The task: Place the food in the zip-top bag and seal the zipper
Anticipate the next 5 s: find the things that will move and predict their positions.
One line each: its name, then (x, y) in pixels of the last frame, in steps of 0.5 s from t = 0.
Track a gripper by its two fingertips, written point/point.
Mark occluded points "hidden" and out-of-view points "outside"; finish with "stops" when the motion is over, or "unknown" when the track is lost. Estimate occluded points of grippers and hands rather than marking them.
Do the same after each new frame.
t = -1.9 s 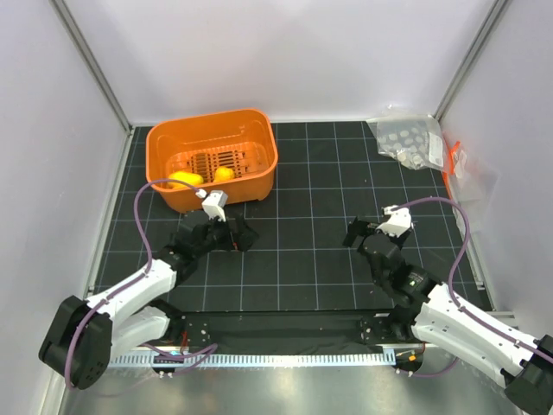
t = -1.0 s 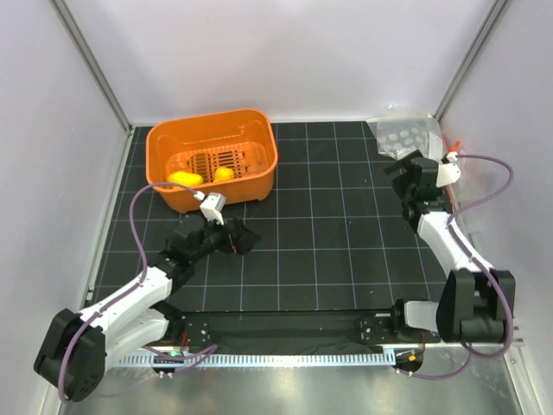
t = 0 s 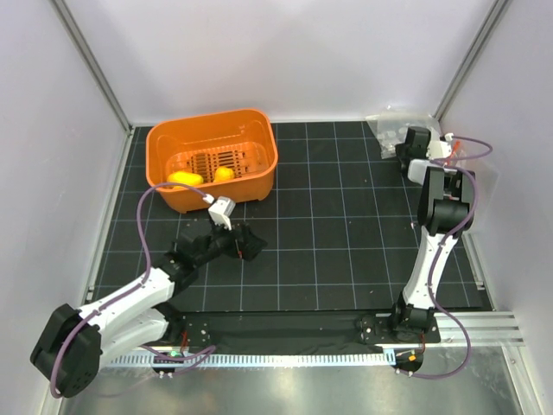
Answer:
clear bag with orange zipper: (410, 141) (374, 174) (347, 202) (348, 203) (346, 203) (330, 199) (318, 195) (318, 195) (316, 193) (315, 195) (314, 211)
clear bag with white dots: (408, 142) (370, 174) (340, 202) (340, 202) (337, 202) (325, 199) (314, 197) stops
robot's left gripper: (243, 234)/(265, 241) (244, 235)/(266, 243) (243, 234)/(266, 242) (243, 235)/(266, 243) (246, 236)/(269, 245) (248, 237)/(272, 247) (247, 237)/(271, 248) (249, 237)/(273, 248) (250, 238)/(274, 251) (271, 217)/(298, 232) (289, 216)/(315, 235)
robot's right gripper: (402, 149)/(402, 149) (365, 183)/(366, 183) (347, 217)/(367, 232) (391, 197)/(412, 217) (387, 204)/(403, 223) (351, 218)/(360, 224) (346, 218)/(361, 225) (350, 212)/(358, 218) (350, 207)/(350, 207) (332, 205)/(332, 205) (334, 214)/(334, 214)

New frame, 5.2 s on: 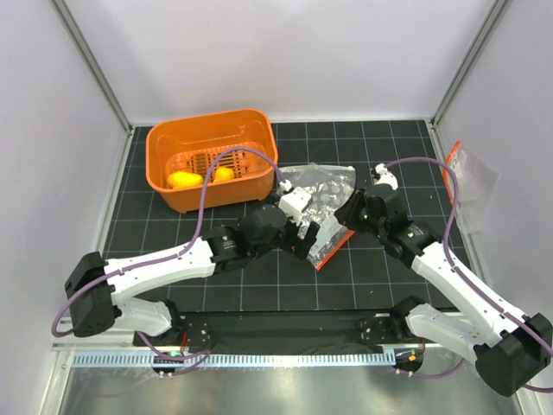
clear bag with orange zipper: (314, 218) (316, 217) (316, 216) (315, 213) (309, 209) (307, 216) (309, 216) (311, 212) stops
robot's left gripper: (289, 219)/(315, 239) (297, 231)/(319, 253) (301, 240)/(320, 261) (296, 233)/(315, 250) (314, 234)/(333, 256) (309, 225)/(328, 243) (315, 222)/(333, 240) (322, 227)/(322, 227) (316, 219)/(316, 219) stops
robot's right gripper: (336, 213)/(343, 216) (353, 232)/(364, 242) (344, 228)/(353, 237) (346, 230)/(346, 230) (338, 215)/(338, 215) (339, 224)/(339, 224) (338, 219)/(338, 219) (335, 214)/(345, 222) (341, 222)/(352, 229) (331, 217)/(341, 224) (332, 221)/(335, 223)

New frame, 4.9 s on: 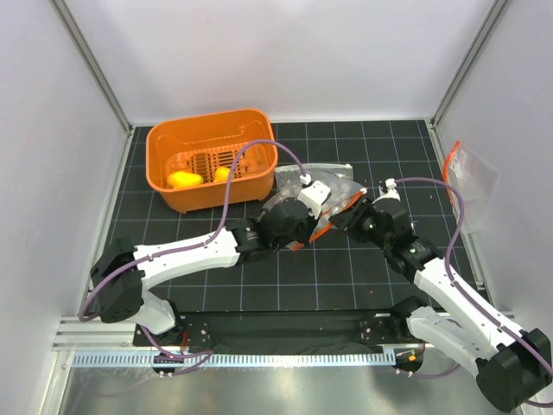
orange plastic basket: (212, 160) (212, 160) (212, 160) (212, 160) (212, 160) (212, 160) (212, 160) (212, 160) (229, 162) (264, 161) (272, 182)
clear bag with orange zipper: (308, 207) (310, 209) (307, 211) (302, 213) (283, 225) (266, 223) (240, 229) (203, 221) (209, 223) (193, 207) (180, 205)
clear bag with white dots: (316, 197) (316, 197) (316, 197) (316, 197) (316, 197) (316, 197) (316, 197) (316, 197) (325, 197) (357, 195) (369, 195)
yellow pear: (224, 177) (224, 177) (224, 177) (224, 177) (224, 177) (224, 177) (224, 177) (224, 177) (241, 180) (276, 180) (288, 198)
yellow mango: (185, 181) (185, 181) (185, 181) (185, 181) (185, 181) (185, 181) (185, 181) (185, 181) hidden (249, 187) (249, 218)
round orange-yellow citrus: hidden hidden hidden hidden hidden hidden hidden hidden hidden (249, 204) (254, 236)
red apple: hidden hidden hidden hidden hidden hidden hidden hidden hidden (306, 188) (306, 205)
dark purple fruit: hidden hidden hidden hidden hidden hidden hidden hidden hidden (327, 182) (324, 194)
robot's left gripper: (316, 222)/(316, 222) (301, 209)/(305, 211) (305, 201)/(318, 208) (291, 198)/(291, 198) (255, 203)/(256, 203) (237, 216)/(238, 216) (222, 222)/(222, 222) (195, 208)/(195, 208) (198, 202)/(198, 202) (178, 187)/(178, 187) (169, 188)/(169, 188)
robot's right gripper: (331, 219)/(337, 223) (334, 214)/(334, 214) (328, 214)/(328, 214) (333, 222)/(333, 222) (324, 227)/(332, 229) (322, 216)/(335, 216) (280, 128)/(300, 127) (264, 146)/(286, 149) (288, 161)/(292, 161) (342, 165)/(346, 165) (339, 161)/(343, 159)

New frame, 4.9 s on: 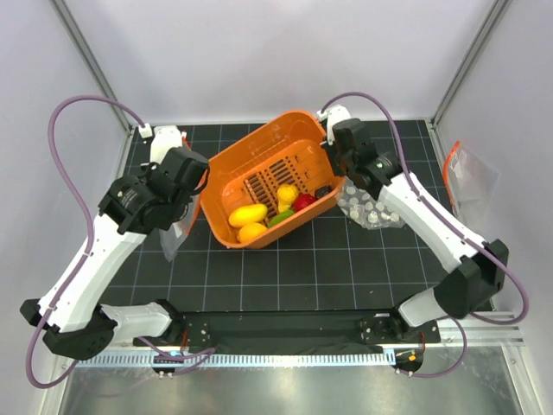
orange plastic basket: (271, 181) (274, 181) (272, 166) stops
clear bag with orange zipper: (180, 205) (185, 209) (189, 211) (193, 214) (199, 217) (201, 218) (204, 221) (208, 223) (209, 226) (207, 229) (204, 231)
yellow pear: (287, 197) (286, 195) (282, 181) (284, 180) (284, 180) (284, 179) (277, 164) (269, 153) (256, 173) (243, 195) (231, 216)
yellow mango: (248, 215) (250, 215) (243, 193) (245, 190) (245, 190) (245, 190) (245, 190) (245, 190) hidden hidden hidden
round orange-yellow citrus: (252, 233) (257, 232) (247, 208) (247, 206) (247, 206) (247, 206) (247, 206) (247, 206) hidden hidden hidden
green vegetable: (283, 220) (292, 230) hidden hidden hidden hidden hidden hidden hidden hidden hidden
red apple: (305, 204) (306, 202) (297, 187) (299, 186) (299, 186) (299, 186) (299, 186) (299, 186) hidden hidden hidden
robot's left gripper: (169, 188)/(169, 187) (172, 193)/(173, 193) (175, 194)/(175, 194) (182, 192)/(183, 192) (189, 199)/(189, 199) (193, 199)/(193, 199) (207, 206)/(207, 206) (212, 207)/(212, 207) (218, 207)/(218, 207) (221, 209)/(221, 209) (214, 209)/(214, 209)
robot's right gripper: (337, 159)/(341, 158) (329, 158)/(332, 157) (326, 146)/(347, 141) (297, 128)/(321, 128) (280, 167)/(305, 171) (277, 176)/(294, 179) (272, 159)/(290, 161) (263, 145)/(280, 146) (245, 164)/(261, 162) (226, 181)/(242, 178) (219, 208)/(236, 204)

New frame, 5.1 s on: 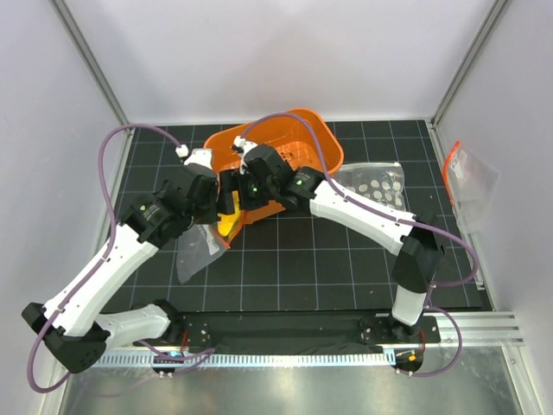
orange plastic basket: (274, 165) (274, 165) (274, 166) (275, 171) (281, 183) (286, 191) stops
clear bag with orange zipper: (204, 232) (211, 226) (204, 224) (192, 219) (195, 217) (202, 216) (204, 216) stops
yellow pear: (229, 220) (213, 241) (209, 245) (188, 239) (193, 236) (205, 233) stops
yellow mango: hidden (245, 190) (245, 191) (245, 195) (251, 209) (256, 220) (253, 219) (250, 213) (248, 198) (245, 168) (229, 179)
round orange-yellow citrus: hidden (247, 206) (247, 206) (246, 210) (253, 224) (259, 236) (260, 236) (267, 234) stops
red apple: hidden hidden (299, 186) hidden hidden (314, 214) stops
robot's left gripper: (213, 208)/(213, 208) (205, 209)/(205, 209) (185, 213)/(185, 213) (176, 201)/(176, 201) (179, 199)/(180, 199) (188, 196)/(188, 196) (191, 195)/(191, 195) (193, 195)/(193, 195) (193, 195)/(193, 195) (200, 202)/(200, 202) (199, 200)/(199, 200)
robot's right gripper: (216, 210)/(239, 205) (220, 191)/(242, 187) (240, 147)/(268, 146) (254, 197)/(279, 192) (279, 219)/(302, 210) (260, 214)/(282, 203) (249, 229)/(267, 212) (250, 223)/(263, 212) (250, 212)/(264, 202) (243, 182)/(258, 173) (220, 190)/(236, 183)

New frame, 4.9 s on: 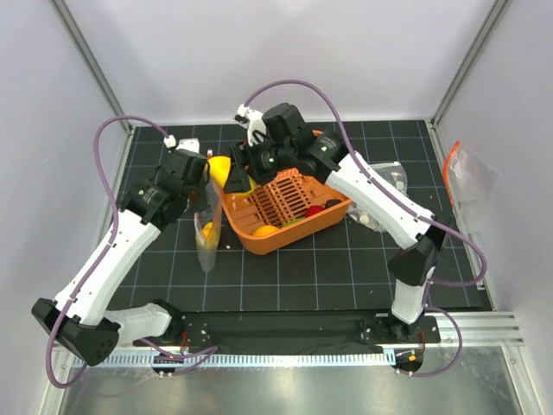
yellow pear: (207, 235) (207, 236) (202, 239) (202, 242) (202, 245) (201, 246) (205, 245) (211, 244) stops
yellow mango: (231, 176) (223, 194) (228, 198) (222, 207) (211, 220) (205, 226) (208, 225) (213, 223) stops
green vegetable: (295, 226) (295, 226) (295, 226) (295, 226) (295, 226) (295, 226) (295, 226) (295, 227) (291, 230) (285, 234) (283, 235)
red apple: (315, 214) (315, 214) (315, 214) (315, 214) (315, 214) (315, 214) (316, 214) (316, 214) (313, 218) (306, 224) (305, 225)
robot's left gripper: (199, 200)/(199, 200) (197, 201)/(198, 201) (202, 200)/(202, 200) (210, 202)/(210, 202) (201, 203)/(201, 203) (192, 204)/(192, 204) (194, 203)/(194, 203) (200, 199)/(200, 199) stops
robot's right gripper: (225, 191)/(241, 183) (214, 206)/(233, 204) (220, 208)/(241, 210) (213, 203)/(234, 209) (209, 199)/(232, 207) (263, 182)/(283, 181) (283, 211)/(310, 201) (279, 206)/(304, 196) (285, 212)/(310, 203) (293, 225)/(311, 219) (284, 205)/(289, 204)

